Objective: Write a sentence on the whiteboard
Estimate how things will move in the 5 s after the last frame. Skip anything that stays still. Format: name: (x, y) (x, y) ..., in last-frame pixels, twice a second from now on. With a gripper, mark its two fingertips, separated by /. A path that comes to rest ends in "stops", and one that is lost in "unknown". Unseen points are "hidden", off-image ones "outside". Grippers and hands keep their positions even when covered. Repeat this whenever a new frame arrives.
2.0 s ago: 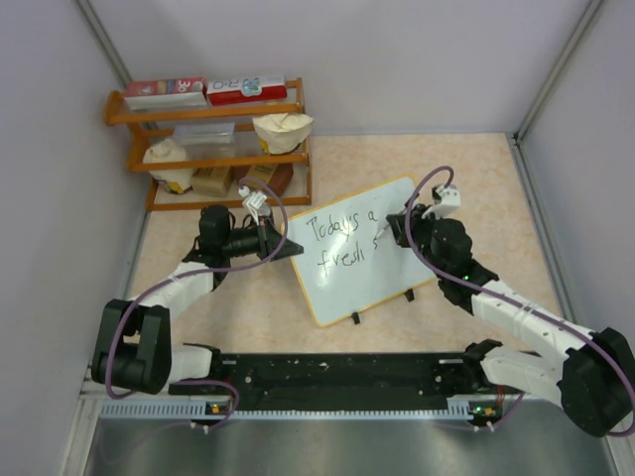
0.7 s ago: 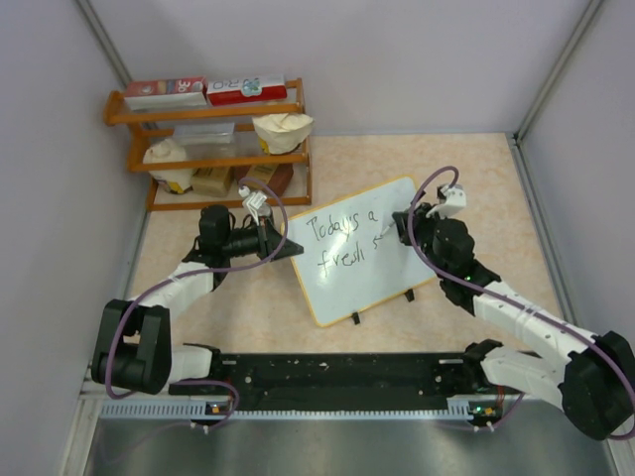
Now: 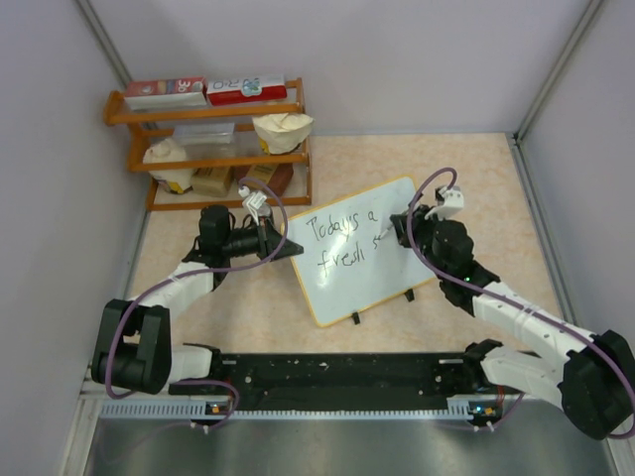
white marker with black cap: (401, 216) (403, 220) (406, 219) (409, 214) (410, 213) (408, 215) (408, 217) (411, 214) stops
robot's right gripper: (395, 216)/(396, 216) (396, 221)/(397, 221) (399, 222)/(400, 222) (406, 209)/(407, 209) (405, 213)/(406, 214) (402, 215)/(403, 215) (403, 219)/(404, 219) (406, 216)/(407, 216) (406, 212)/(407, 212) (408, 220)/(409, 220) (410, 213)/(411, 214)

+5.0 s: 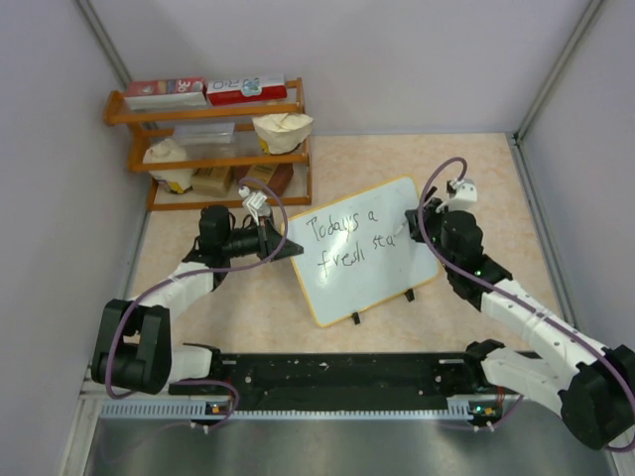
white marker with black cap: (415, 211) (413, 210) (413, 214) (414, 214) (416, 209) (420, 208) (419, 209) (420, 209) (425, 206) stops
robot's right gripper: (410, 211)/(411, 212) (408, 210)/(409, 210) (409, 219)/(410, 219) (410, 215)/(411, 215) (412, 208)/(413, 208) (414, 209)/(415, 209) (417, 205)/(418, 206) (414, 208)/(415, 209) (422, 206)/(423, 206) (420, 202)/(421, 202) (418, 202)/(419, 202)

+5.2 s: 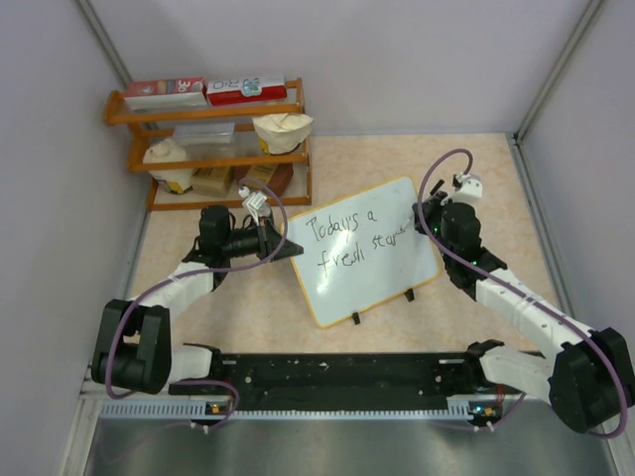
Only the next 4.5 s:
white marker with black cap: (423, 206) (422, 216) (426, 216) (431, 210) (437, 217) (432, 242) (423, 279) (415, 309) (418, 303) (418, 303)
robot's left gripper: (301, 250)/(301, 250) (301, 250)/(301, 250) (301, 250)/(301, 250) (301, 250)/(301, 250) (296, 251)/(302, 253) (281, 244)/(299, 253) (249, 240)/(277, 245) (234, 236)/(264, 238) (233, 235)/(263, 238) (225, 241)/(256, 238)
robot's right gripper: (417, 205)/(418, 205) (417, 217)/(418, 217) (421, 216)/(422, 216) (427, 207)/(428, 208) (431, 211)/(432, 212) (429, 233)/(430, 233) (413, 270)/(414, 270) (409, 307)/(413, 309) (401, 294)/(424, 310) (416, 259)/(445, 269)

